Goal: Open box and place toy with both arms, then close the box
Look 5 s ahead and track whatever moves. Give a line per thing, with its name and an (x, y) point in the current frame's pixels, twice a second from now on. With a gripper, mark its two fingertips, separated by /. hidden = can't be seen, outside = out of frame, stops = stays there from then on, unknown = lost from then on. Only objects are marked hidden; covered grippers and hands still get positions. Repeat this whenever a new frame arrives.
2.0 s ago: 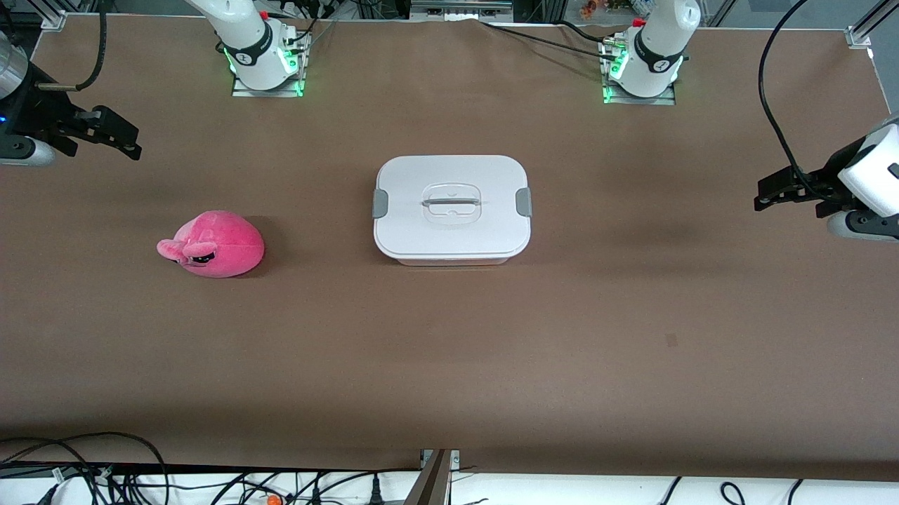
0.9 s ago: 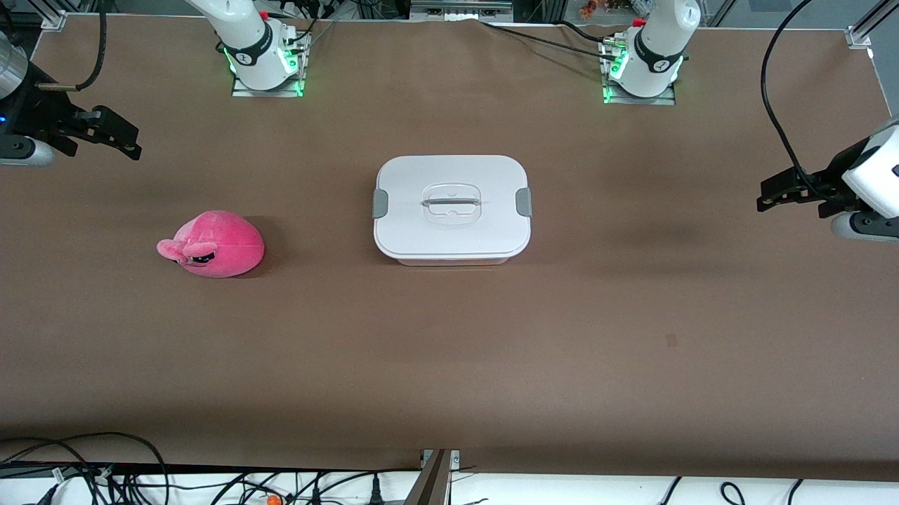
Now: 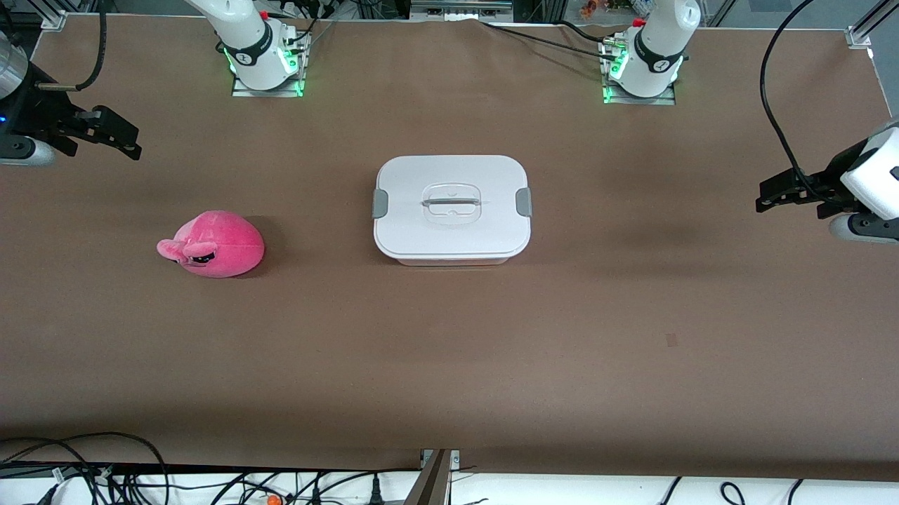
robot's left gripper: (760, 206)/(817, 212) (739, 205)/(796, 214) (658, 193)/(711, 211) (582, 172)/(629, 198) (498, 153)/(534, 187) (464, 161)/(484, 201) (456, 178)/(464, 218) (455, 189)/(459, 227) (451, 184)/(455, 220) (455, 189)/(458, 211) (455, 197)/(455, 200)
robot's right gripper: (77, 151)/(136, 155) (77, 151)/(136, 155) (77, 151)/(136, 155) (78, 151)/(137, 154) (76, 151)/(135, 155) (76, 151)/(134, 155) (69, 150)/(127, 155) (71, 152)/(129, 157) (72, 154)/(130, 158) (71, 158)/(128, 163) (85, 167)/(141, 173)

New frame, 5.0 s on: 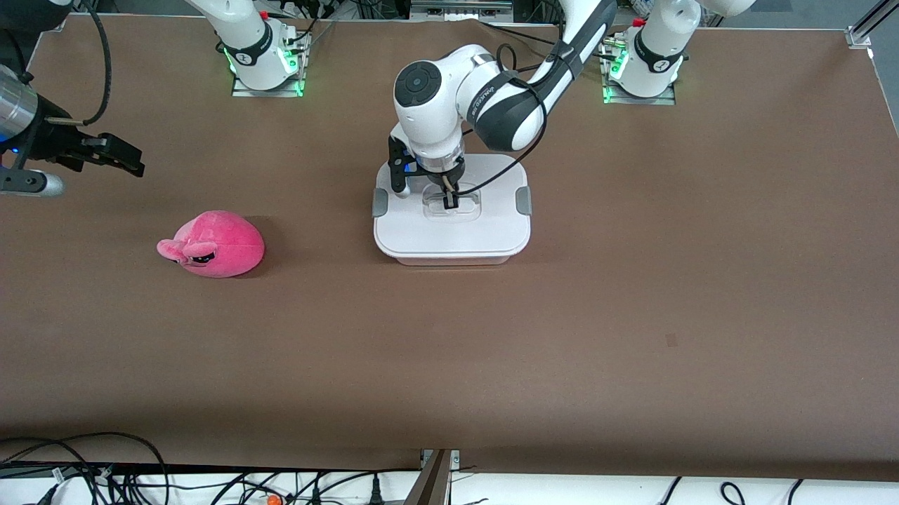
white box lid with handle: (452, 205) (465, 201) (479, 198) (564, 212) (650, 226) (734, 240) (747, 237) (760, 234) (770, 232) stops
pink plush toy: (214, 244) (214, 244) (214, 244) (214, 244) (214, 244) (214, 244) (214, 245) (215, 245) (207, 248) (214, 240) (286, 216)
robot's left gripper: (455, 197)/(455, 200) (455, 196)/(456, 198) (480, 187)/(480, 190) (568, 198)/(569, 201) (672, 221)/(673, 224) (747, 232)/(748, 235) (754, 227)/(755, 231) (772, 226)/(773, 229) (781, 225)/(782, 229) stops
robot's right gripper: (84, 166)/(140, 172) (89, 175)/(145, 180) (107, 188)/(160, 193) (119, 202)/(170, 205) (167, 228)/(211, 228) (172, 233)/(214, 230) (167, 236)/(207, 232) (183, 241)/(205, 240) (186, 248)/(190, 247) (183, 238)/(186, 237) (263, 212)/(266, 209)

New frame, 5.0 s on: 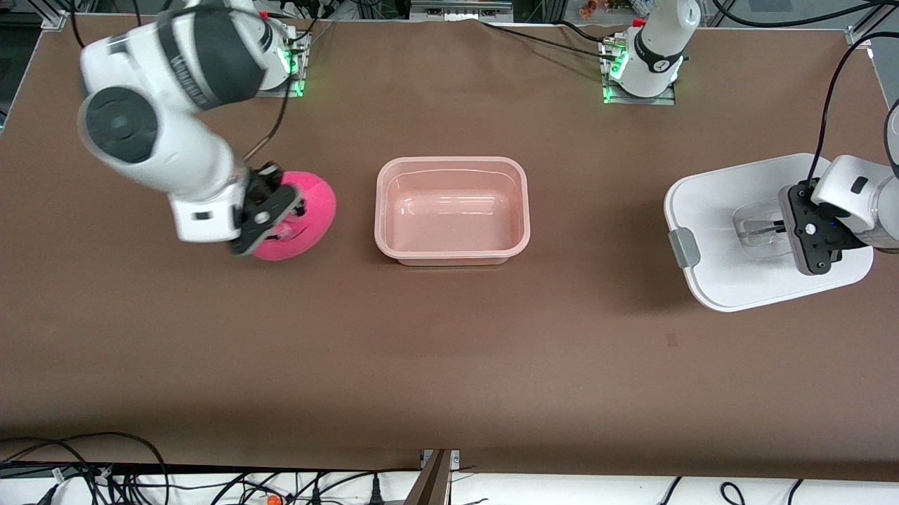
white box lid with handle: (768, 233) (767, 231) (766, 231) (766, 231) (765, 232) (761, 233) (757, 233) (741, 232) (688, 229) (586, 220) (500, 216)
pink plush toy: (292, 215) (358, 205) (393, 198) (407, 204) (416, 213) (422, 220) (441, 222) (449, 222) stops
robot's left gripper: (782, 225)/(783, 229) (780, 225)/(781, 229) (779, 225)/(780, 229) (778, 225)/(779, 229) (778, 225)/(779, 229) (775, 225)/(776, 229) (770, 226)/(770, 230) (757, 226)/(758, 230) (704, 222)/(704, 226) (596, 211)/(597, 214) (502, 210)/(503, 213)
robot's right gripper: (271, 210)/(274, 207) (355, 189)/(356, 185) (398, 185)/(399, 182) (413, 193)/(413, 189) (420, 202)/(420, 199) (429, 223)/(430, 214) (452, 232)/(460, 199) (435, 235)/(454, 200) (288, 245)/(332, 210) (191, 179)/(248, 163) (118, 168)/(173, 171)

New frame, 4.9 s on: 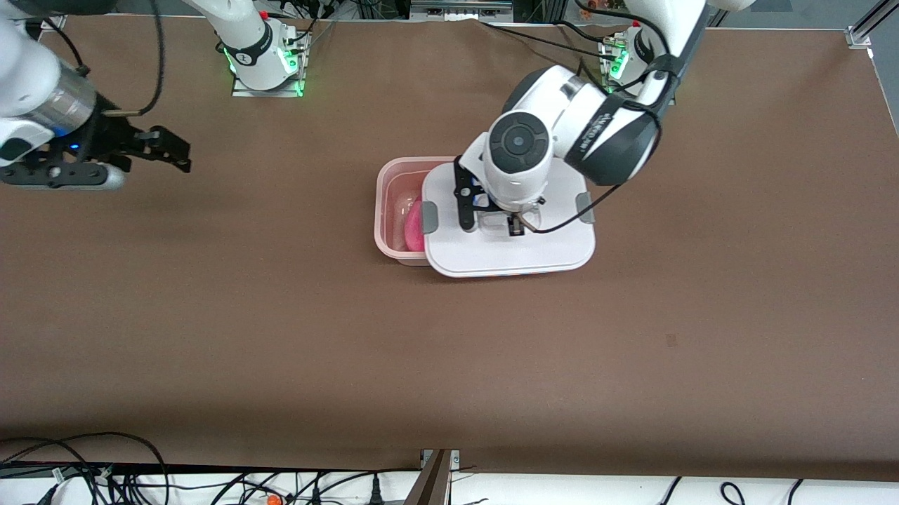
white box lid with handle: (508, 217) (465, 212) (456, 212) stops
robot's left gripper: (514, 209)/(514, 212) (468, 203)/(468, 206) (459, 205)/(459, 208) (455, 201)/(455, 204) (454, 200)/(454, 203) (455, 201)/(455, 204) (455, 203)/(455, 206) (455, 204)/(455, 207) (455, 204)/(455, 207) (458, 203)/(458, 216) (462, 196)/(464, 229)
robot's right gripper: (133, 166)/(188, 167) (103, 171)/(157, 175) (77, 173)/(138, 172) (81, 174)/(141, 172) (93, 174)/(153, 171) stops

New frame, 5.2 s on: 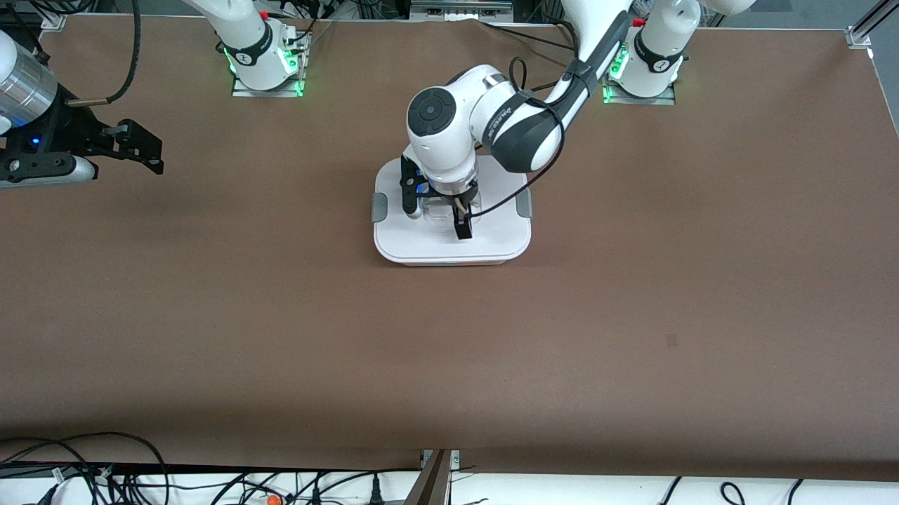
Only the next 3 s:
robot's left gripper: (465, 194)/(468, 232) (484, 213)/(497, 253) (553, 256)/(582, 295) (621, 284)/(662, 314) (705, 266)/(757, 290) (770, 217)/(826, 226) (780, 193)/(837, 199)

